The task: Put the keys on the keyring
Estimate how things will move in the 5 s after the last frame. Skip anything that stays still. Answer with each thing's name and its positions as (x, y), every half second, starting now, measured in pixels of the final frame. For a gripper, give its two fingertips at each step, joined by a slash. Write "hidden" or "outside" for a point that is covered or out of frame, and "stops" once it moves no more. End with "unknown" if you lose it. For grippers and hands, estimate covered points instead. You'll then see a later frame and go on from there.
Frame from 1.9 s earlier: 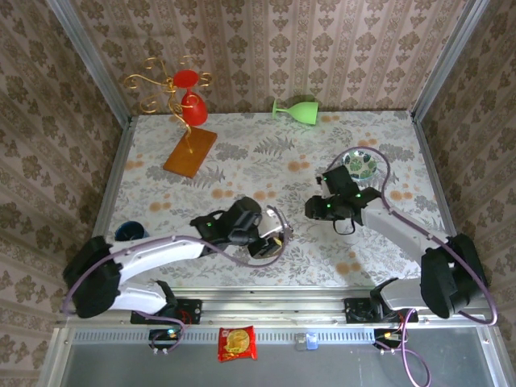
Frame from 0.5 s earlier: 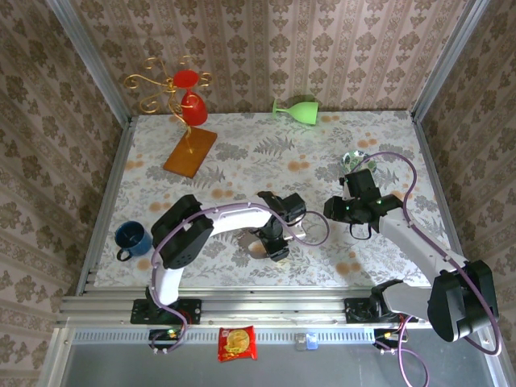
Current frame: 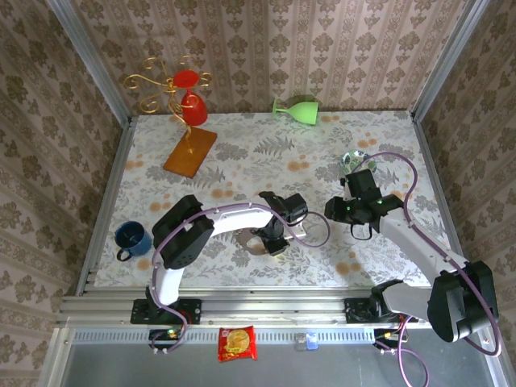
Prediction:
large oval metal keyring plate: (259, 239) (258, 232) (257, 229) (258, 229) (257, 228) (254, 226) (251, 224) (242, 221) (245, 222) (246, 220) (257, 207)
keys with black tag: (281, 254) (286, 237) (288, 230) (288, 231) (285, 231) (281, 231) (277, 231) (272, 231) (272, 232) hidden hidden
robot's left gripper: (273, 247)/(275, 250) (269, 224)/(270, 224) (263, 221)/(269, 227) (240, 214)/(249, 217) (241, 220)/(248, 220) (243, 223)/(248, 224) (243, 225)/(247, 226) (235, 205)/(246, 208) (214, 205)/(226, 203) (227, 218)/(234, 217) (221, 211)/(235, 209)
robot's right gripper: (328, 210)/(337, 212) (324, 207)/(332, 208) (303, 208)/(311, 209) (274, 229)/(282, 233) (274, 233)/(281, 237) (269, 232)/(275, 236) (264, 229)/(267, 231) (263, 224)/(264, 224) (261, 231)/(268, 237) (249, 228)/(254, 232) (253, 220)/(254, 220)

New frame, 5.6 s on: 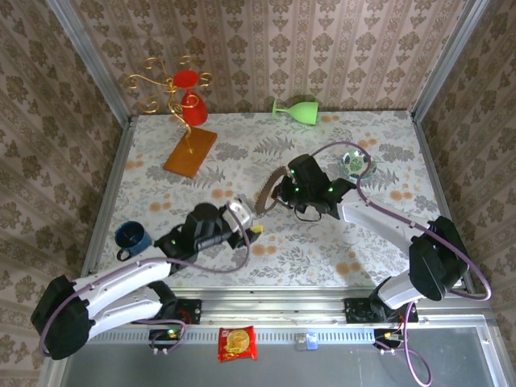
large oval metal keyring plate: (270, 190) (270, 202) (267, 196) (259, 183) (247, 187) (254, 194) (257, 198) stops
keys with black tag: hidden hidden hidden (274, 175) (267, 180) (277, 190) (283, 193) (284, 198) (281, 201) (280, 202) (283, 196)
robot's left gripper: (248, 207)/(260, 224) (258, 204)/(265, 220) (260, 204)/(261, 206) (249, 194)/(251, 196) (232, 196)/(233, 198) (239, 206)/(240, 208) (242, 209)/(243, 211) stops
robot's right gripper: (274, 196)/(274, 196) (275, 206)/(275, 206) (269, 201)/(269, 201) (270, 180)/(279, 196) (278, 189)/(288, 184) (276, 200)/(281, 190) (283, 201)/(287, 192) (292, 200)/(296, 193) (289, 204)/(294, 193) (285, 203)/(291, 192) (276, 204)/(282, 193)

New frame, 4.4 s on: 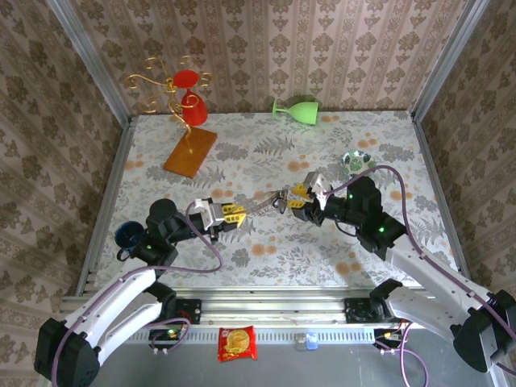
large oval metal keyring plate: (259, 203) (258, 201) (258, 199) (258, 200) (256, 199) (256, 199) (256, 201) (256, 202) (255, 201) (257, 204) (283, 198)
keys with black tag: (280, 203) (282, 197) (284, 198) (285, 197) (284, 196) (283, 196) (284, 197) (285, 198) (282, 195) (283, 197) (293, 198)
robot's right gripper: (287, 202)/(292, 191) (277, 206)/(283, 193) (284, 214)/(291, 198) (285, 209)/(289, 199) (282, 211)/(288, 197) (284, 215)/(290, 201) (287, 210)/(294, 196) (289, 201)/(289, 200) (299, 190)/(299, 190) stops

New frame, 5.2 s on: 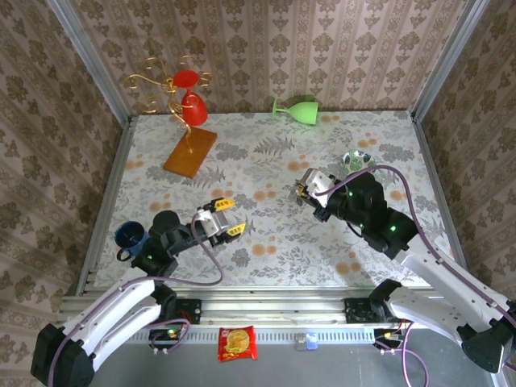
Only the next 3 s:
large oval metal keyring plate: (297, 194) (278, 210) (222, 213) (230, 225) (261, 239) (270, 242) (270, 242)
keys with black tag: (298, 198) (283, 207) (229, 211) (250, 225) (290, 246) (301, 247) (304, 246)
robot's left gripper: (235, 204)/(244, 223) (200, 183)/(218, 194) (165, 183)/(187, 185) (159, 186)/(180, 186) (163, 188)/(184, 189) (157, 192)/(183, 192) (151, 189)/(181, 190)
robot's right gripper: (300, 188)/(301, 187) (290, 194)/(291, 194) (241, 200)/(241, 199) (262, 217)/(262, 216) (306, 237)/(306, 237) (324, 240)/(322, 228) (345, 189)/(364, 183)

